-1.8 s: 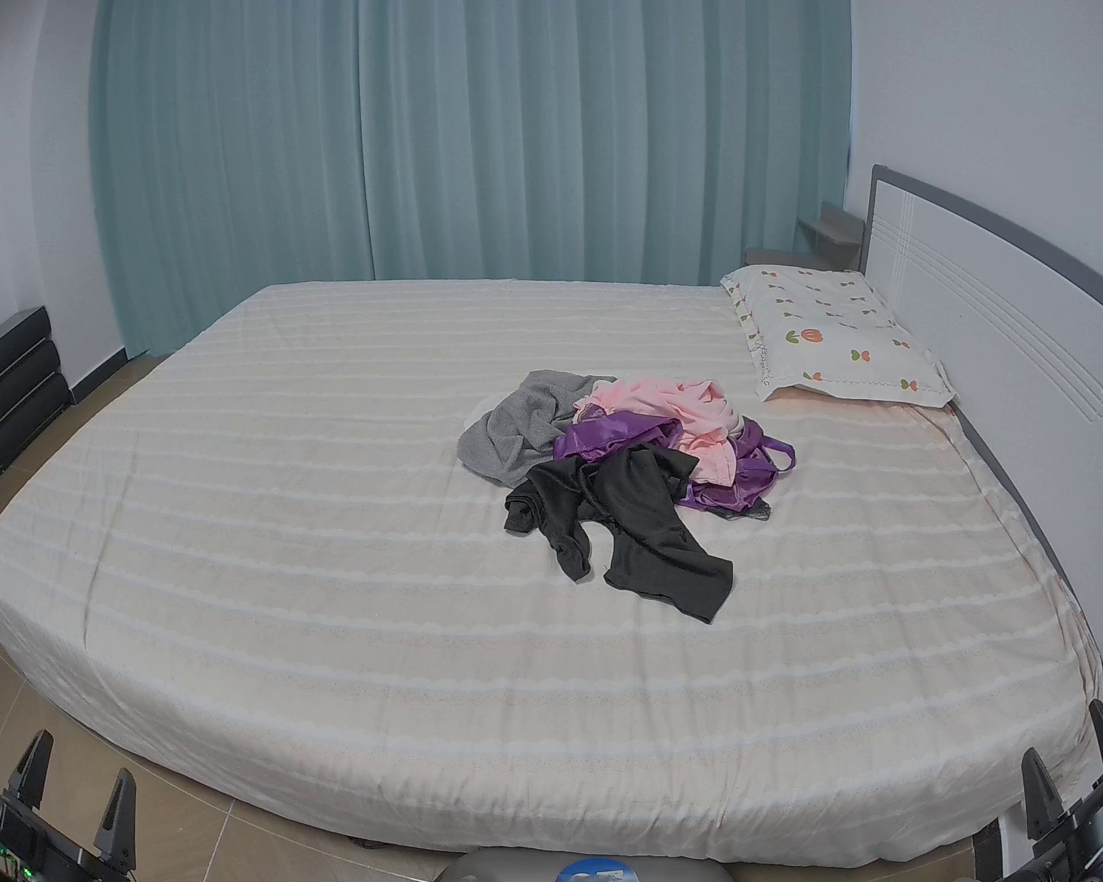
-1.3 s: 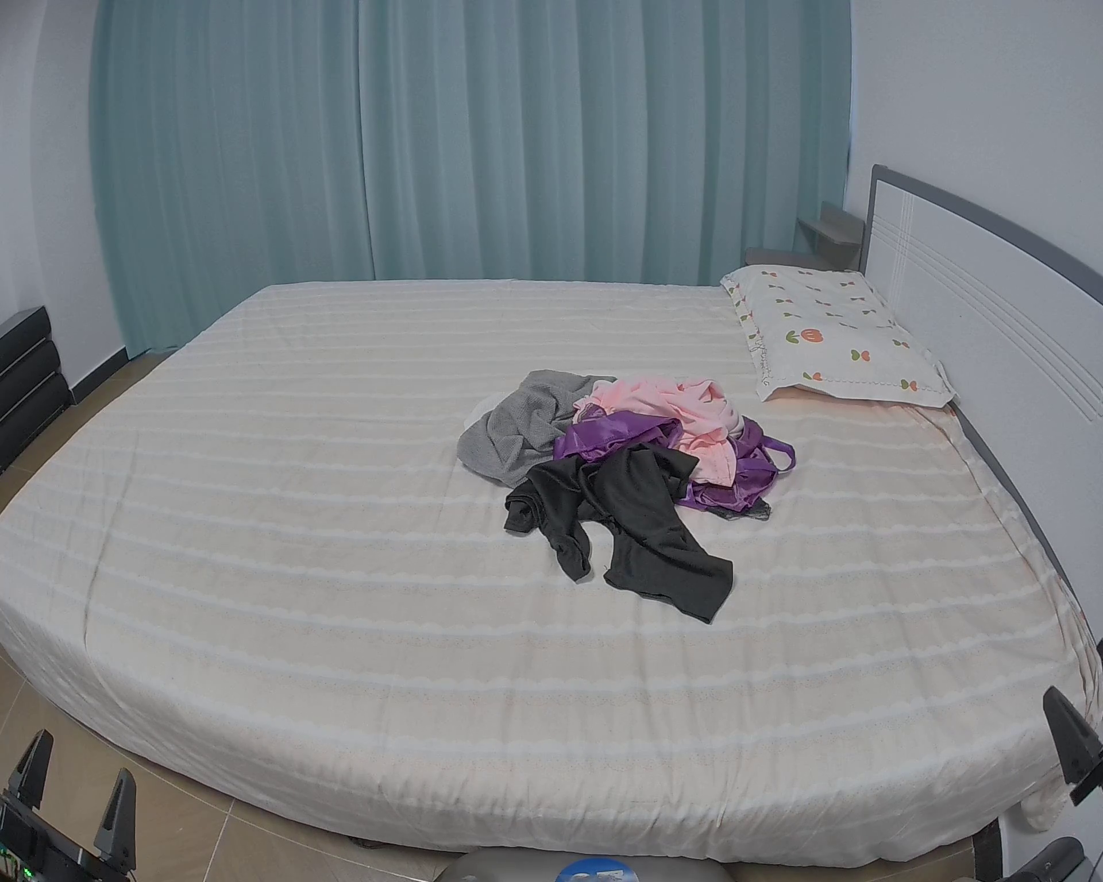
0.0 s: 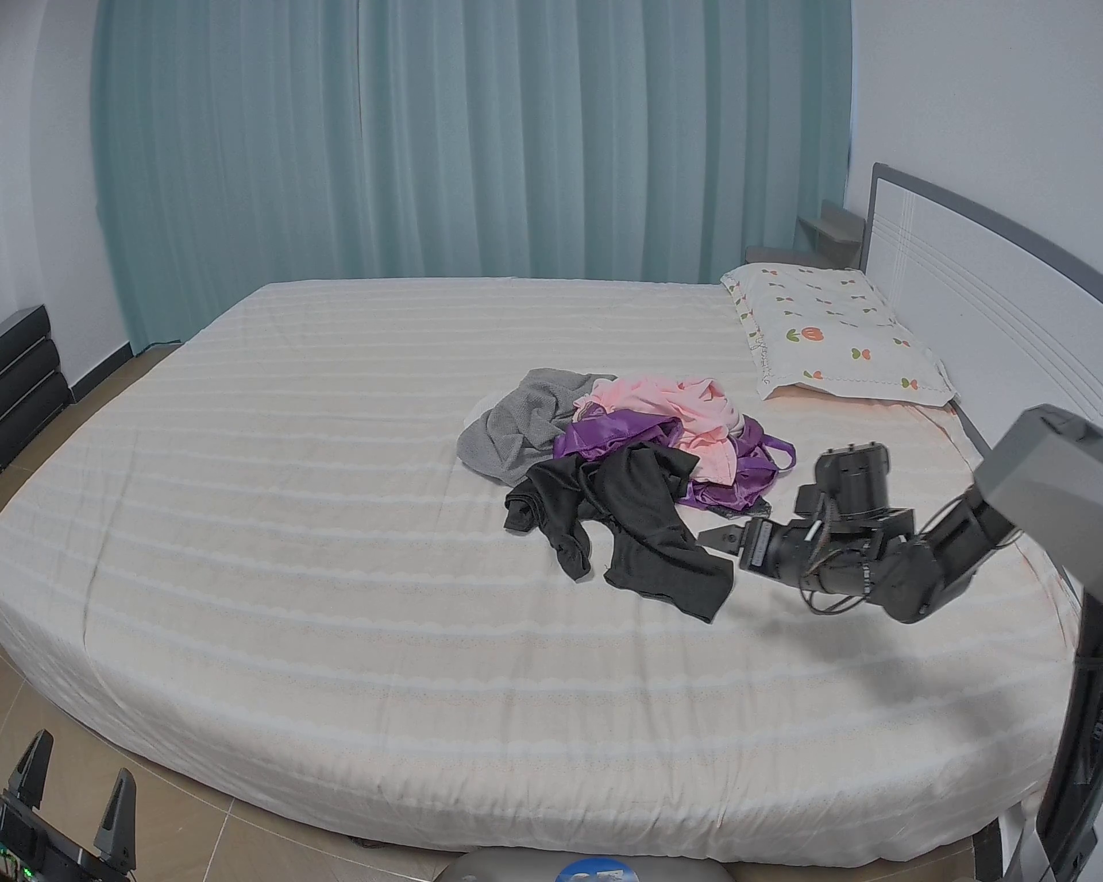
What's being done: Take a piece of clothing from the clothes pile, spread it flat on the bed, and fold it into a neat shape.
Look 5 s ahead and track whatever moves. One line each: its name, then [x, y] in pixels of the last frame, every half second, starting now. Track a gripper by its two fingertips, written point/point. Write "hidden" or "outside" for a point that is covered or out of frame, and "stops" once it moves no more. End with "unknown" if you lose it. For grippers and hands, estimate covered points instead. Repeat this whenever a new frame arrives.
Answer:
robot's left gripper: [49, 733]/[125, 771] [49, 733]/[125, 771] [49, 733]/[125, 771] [49, 733]/[125, 771] [49, 733]/[125, 771] [49, 733]/[125, 771] [49, 733]/[126, 772] [50, 733]/[128, 773] [22, 668]/[83, 704] [154, 618]/[230, 642] [312, 611]/[396, 627]
robot's right gripper: [703, 540]/[765, 562] [648, 589]/[709, 611] [678, 573]/[737, 601] [666, 569]/[725, 596] [691, 583]/[694, 585] [696, 562]/[700, 565] [683, 527]/[687, 530] [678, 515]/[682, 518] [680, 503]/[684, 506] [668, 476]/[672, 479] [661, 465]/[665, 468]

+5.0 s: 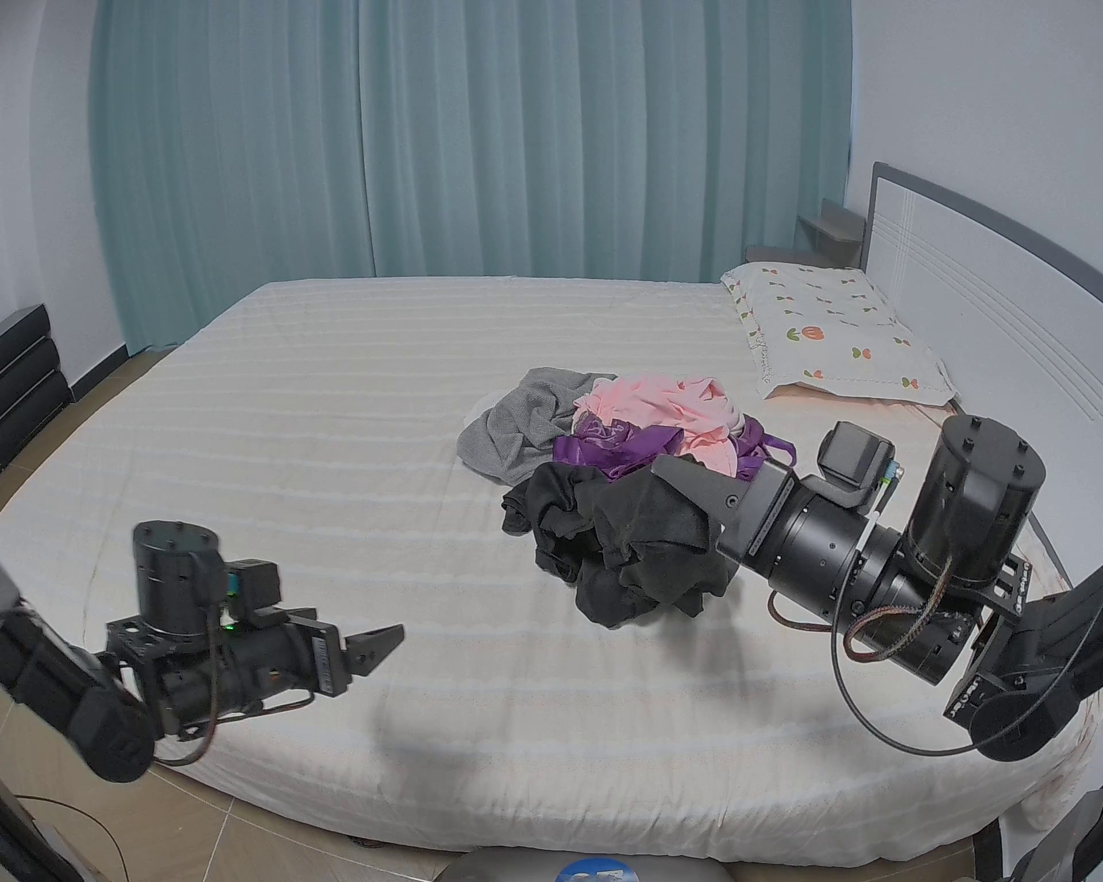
black T-shirt: [622, 537] [627, 544] [631, 555] [643, 553] [660, 547] [675, 540] [668, 538] [614, 505] [600, 535] [597, 581] [593, 606]
robot's left gripper: [312, 611]/[396, 627] [427, 630]/[514, 649] [472, 590]/[555, 603] [497, 552]/[577, 559] [474, 529]/[550, 526] [496, 535]/[501, 534] [442, 491]/[447, 489] [376, 366]/[381, 362] [417, 509]/[422, 505] [418, 581]/[424, 578] [418, 583]/[423, 579]
robot's right gripper: [661, 465]/[665, 468] [662, 475]/[666, 477] [657, 474]/[661, 476] [664, 472]/[667, 474] [734, 396]/[737, 400] [777, 384]/[779, 387] [810, 349]/[813, 353] [828, 260]/[831, 263] [775, 443]/[778, 445] [765, 514]/[768, 517] [754, 521]/[757, 523]

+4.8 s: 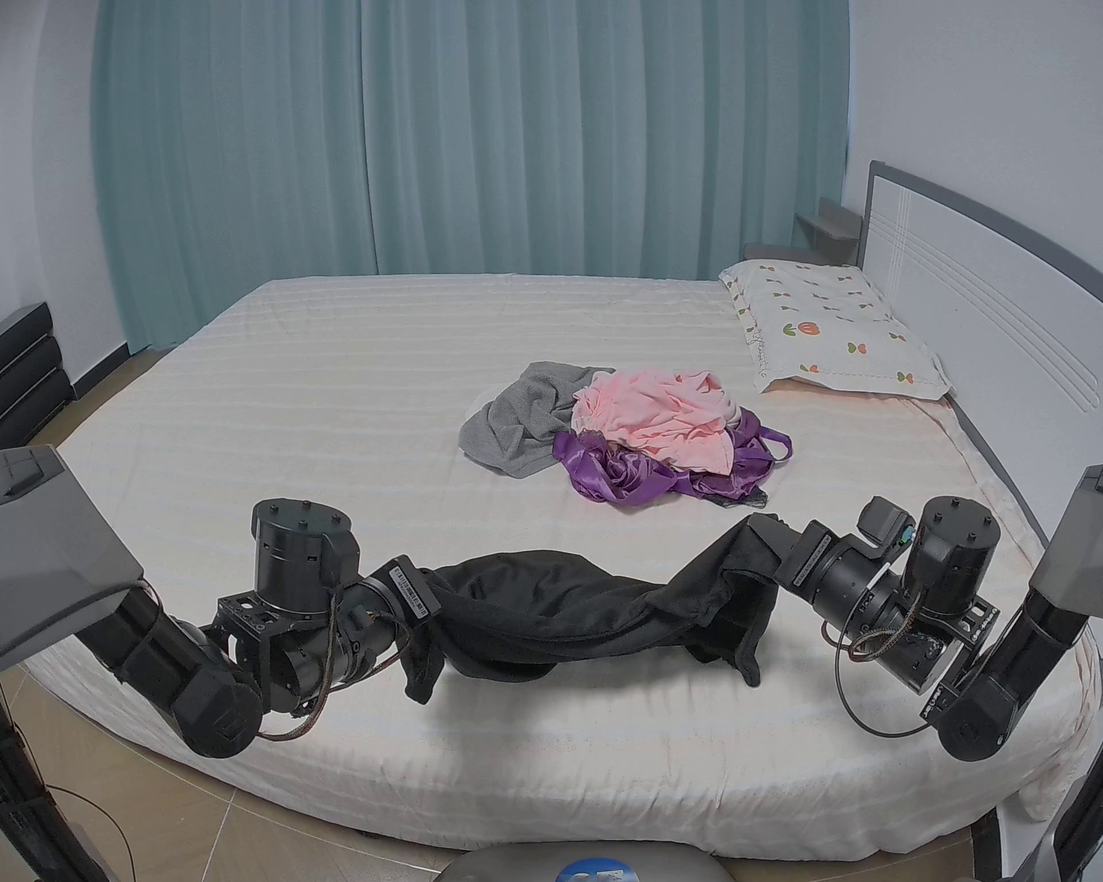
black T-shirt: [595, 608] [593, 603] [605, 602] [626, 605] [634, 608] [637, 612] [638, 615] [632, 622] [624, 630] [629, 598] [626, 551]
robot's left gripper: [419, 585]/[424, 581] [414, 572]/[419, 568] [411, 569]/[416, 565] [411, 565]/[416, 561] [410, 563]/[414, 559] [409, 563]/[414, 559] [409, 565]/[414, 561] [399, 583]/[404, 579] [385, 599]/[390, 596] [345, 555]/[350, 551] [331, 371]/[336, 365]
robot's right gripper: [756, 521]/[759, 523] [753, 520]/[756, 523] [751, 519]/[754, 522] [757, 508]/[760, 511] [760, 506]/[763, 509] [761, 504]/[764, 507] [758, 507]/[761, 510] [762, 510]/[765, 513] [792, 535]/[795, 538] [882, 461]/[884, 464] [896, 263]/[898, 268]

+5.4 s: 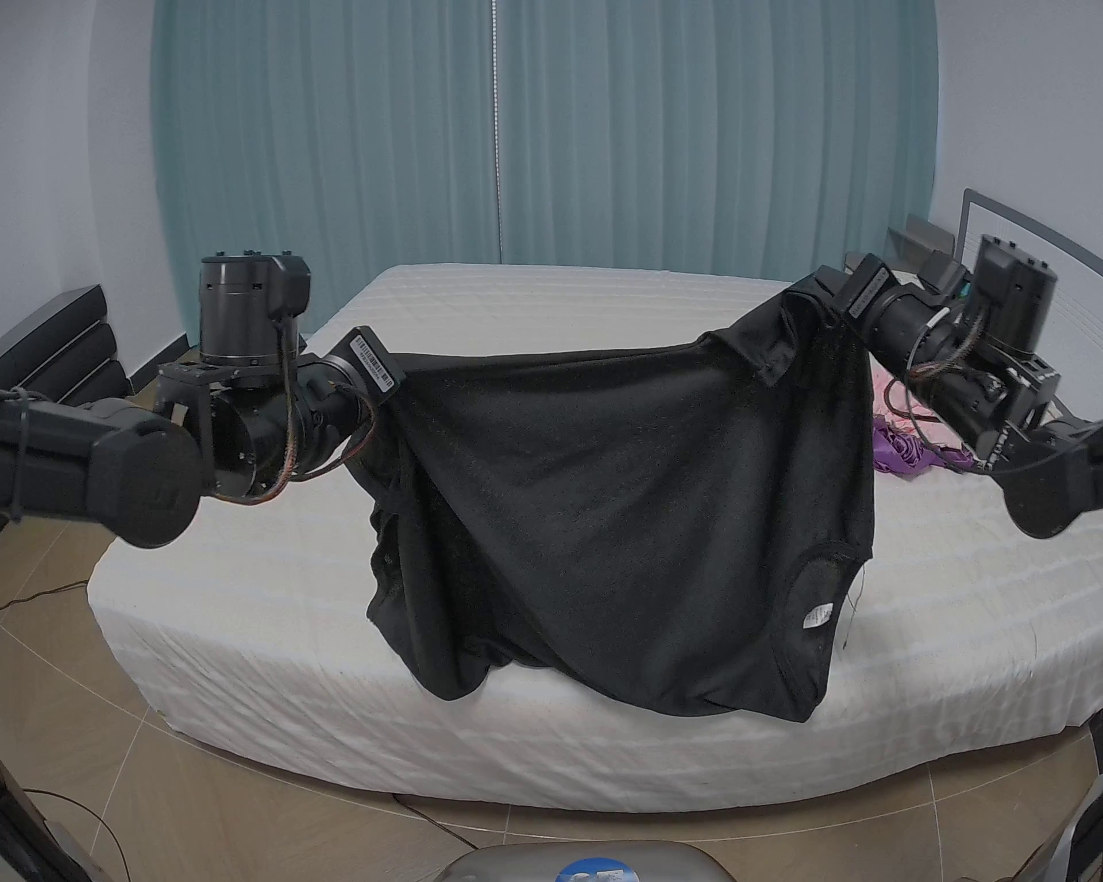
black T-shirt: [624, 513] [616, 565] [608, 617] [604, 630] [603, 636] [603, 639] [603, 639] [605, 636] stops
robot's left gripper: [377, 383]/[382, 378] [411, 436]/[416, 432] [435, 505]/[445, 497] [387, 526]/[441, 479] [375, 572]/[437, 540] [357, 564]/[409, 514] [350, 599]/[387, 533] [347, 622]/[379, 552] [341, 628]/[372, 558] [339, 637]/[372, 569] [338, 656]/[379, 593]
robot's right gripper: [823, 278]/[827, 282] [773, 344]/[777, 347] [743, 427]/[748, 430] [727, 426]/[779, 461] [735, 470]/[786, 504] [719, 497]/[764, 544] [685, 494]/[729, 545] [679, 484]/[720, 533] [686, 405]/[724, 445] [710, 448]/[751, 488] [751, 500]/[794, 545]

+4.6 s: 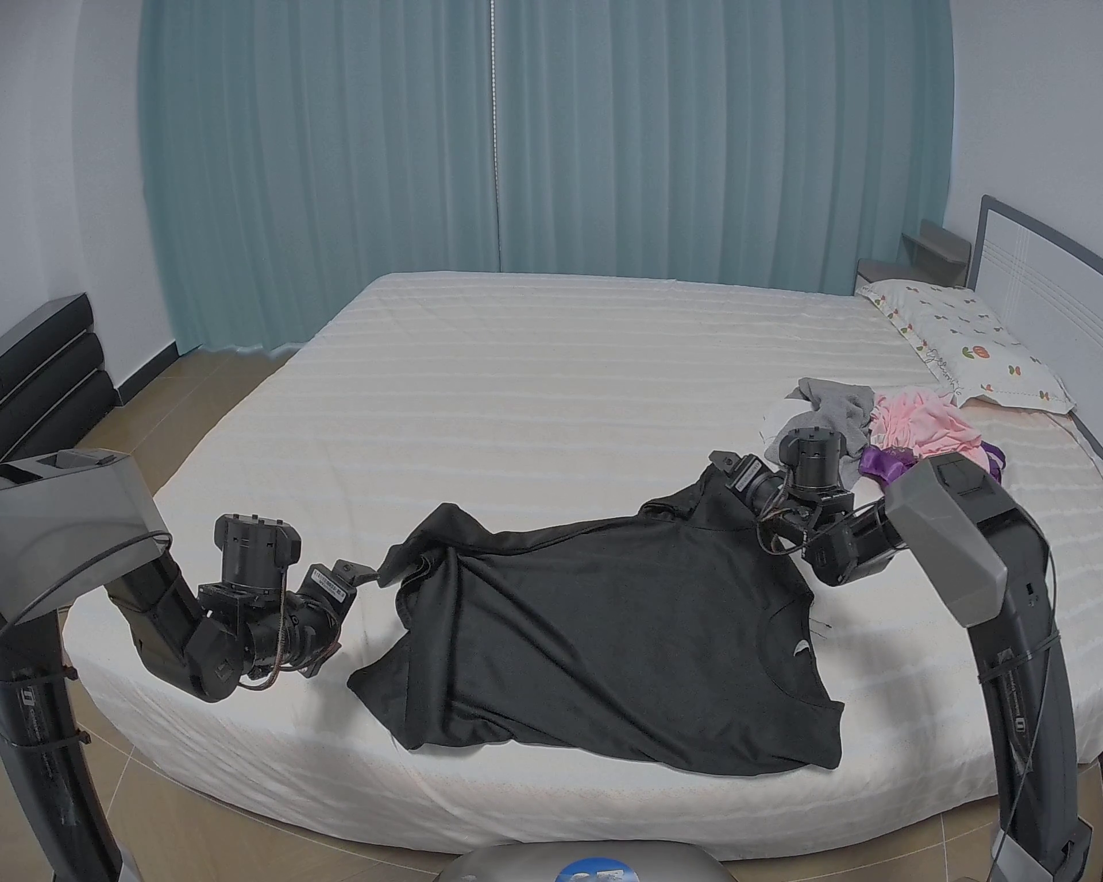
black T-shirt: [608, 630] [608, 630] [608, 623] [607, 616] [607, 608] [607, 608] [605, 609] [595, 613] [591, 613] [587, 612] [581, 608]
robot's left gripper: [338, 640]/[372, 574] [339, 661]/[381, 599] [335, 692]/[381, 633] [345, 689]/[394, 632] [352, 662]/[400, 606] [362, 656]/[394, 626] [349, 668]/[352, 665] [299, 693]/[303, 692] [265, 693]/[269, 691] [286, 680]/[291, 678] [293, 687]/[297, 685]
robot's right gripper: [717, 459]/[758, 500] [764, 517]/[807, 562] [808, 604]/[847, 651] [806, 630]/[843, 675] [799, 634]/[836, 679] [794, 635]/[832, 679] [791, 646]/[829, 688] [789, 653]/[831, 690] [791, 665]/[837, 696] [811, 666]/[814, 668] [813, 580]/[815, 582]

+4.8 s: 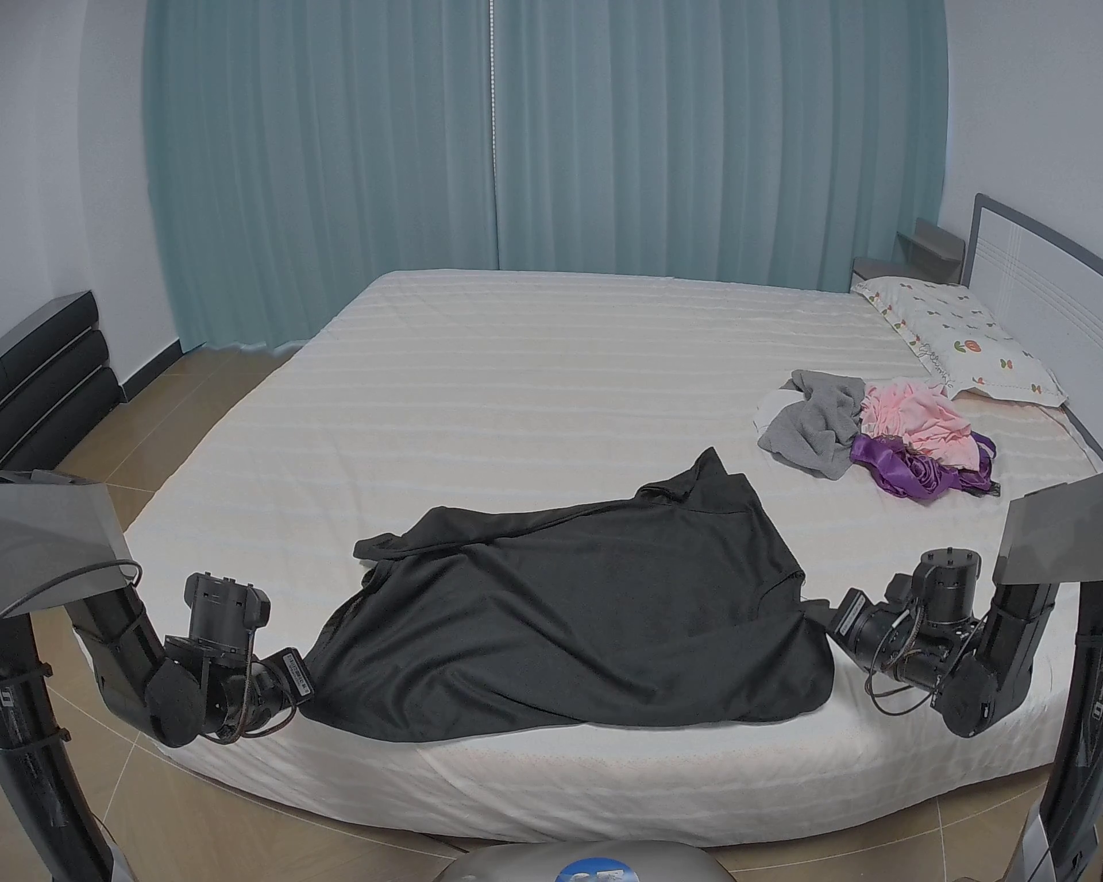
black T-shirt: [584, 612] [576, 603] [571, 597] [567, 591] [565, 589] [565, 589] [566, 590] [571, 595] [587, 608] [593, 617] [593, 617]
robot's left gripper: [292, 684]/[296, 682] [293, 689]/[297, 686] [293, 690]/[297, 688] [295, 693]/[299, 691] [295, 693]/[299, 691] [295, 694]/[299, 692] [295, 695]/[299, 693] [301, 699]/[305, 698] [309, 709]/[314, 708] stops
robot's right gripper: [811, 613]/[813, 615] [805, 548]/[807, 550] [783, 500]/[785, 502] [768, 498]/[807, 540] [783, 561]/[824, 606] [744, 615]/[786, 663] [742, 617]/[777, 655] [787, 645]/[790, 648] [827, 697]/[830, 699] [805, 677]/[854, 715] [805, 642]/[843, 672]

